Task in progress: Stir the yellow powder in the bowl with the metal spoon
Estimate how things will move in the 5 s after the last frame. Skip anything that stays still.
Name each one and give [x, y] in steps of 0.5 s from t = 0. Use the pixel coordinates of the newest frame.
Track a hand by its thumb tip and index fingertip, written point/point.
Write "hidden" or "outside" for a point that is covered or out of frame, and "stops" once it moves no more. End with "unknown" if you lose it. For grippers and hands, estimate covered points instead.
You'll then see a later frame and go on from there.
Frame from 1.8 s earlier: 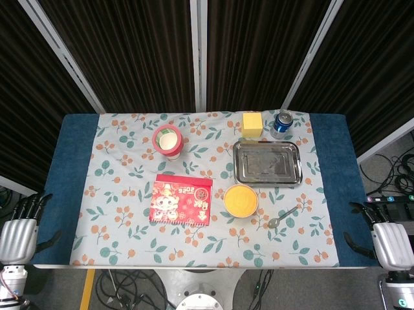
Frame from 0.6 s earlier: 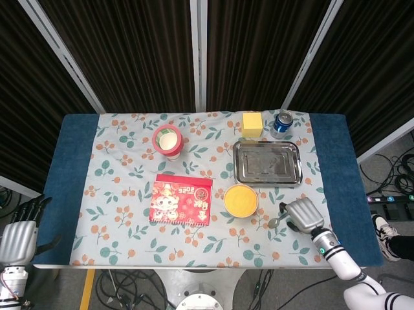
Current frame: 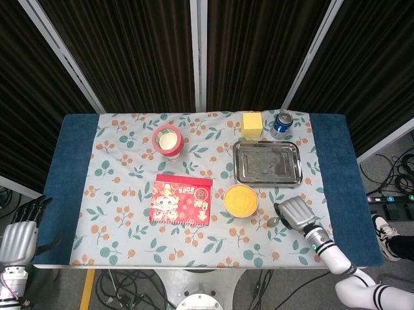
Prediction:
metal spoon: [281, 217] [281, 216] [259, 200] [247, 198] [245, 197] [245, 197] [245, 197] [245, 193] [246, 187] [242, 189] [241, 192]
right robot hand: [282, 219]/[278, 214] [281, 218]/[278, 213] [260, 202]/[257, 198] [250, 198]/[244, 189] [249, 199]/[243, 189] [249, 199]/[243, 191] [248, 198]/[244, 192] [249, 194]/[244, 189] [251, 188]/[245, 183] [248, 185]/[242, 183] [247, 188]/[240, 186]

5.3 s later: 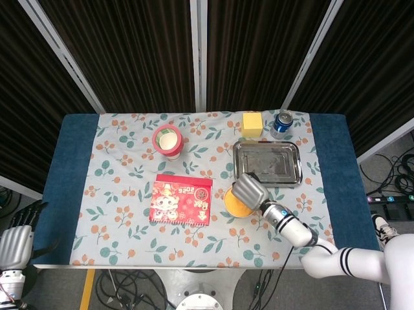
metal spoon: [245, 191] [239, 194] [242, 195] [247, 194] [246, 192] [240, 192] [236, 194] [236, 191] [236, 191] [240, 193] [236, 193]
right robot hand: [250, 187]/[243, 185] [245, 189]/[238, 187] [246, 193]/[237, 189] [250, 194]/[243, 188] [250, 192]/[242, 186] [244, 190]/[235, 187] [241, 192]/[234, 188] [242, 189]/[235, 185] [242, 191]/[235, 186] [246, 191]/[239, 187] [241, 196]/[235, 191]

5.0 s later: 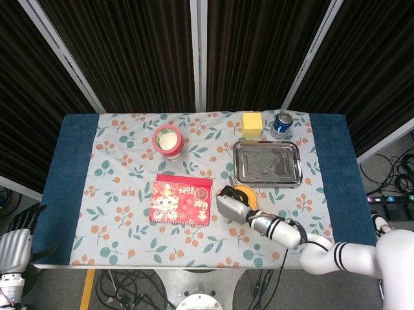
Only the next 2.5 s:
metal spoon: [235, 193] [244, 190] [253, 182] [264, 170] stops
left robot hand: [58, 243]/[46, 205] [58, 241]/[47, 204] [59, 241]/[48, 203] [59, 240]/[48, 202] [58, 240]/[47, 201] [58, 234]/[48, 196]
right robot hand: [241, 196]/[234, 191] [249, 188]/[242, 184] [257, 181]/[250, 176] [269, 171]/[264, 166] [273, 173]/[269, 167] [297, 176]/[295, 163]

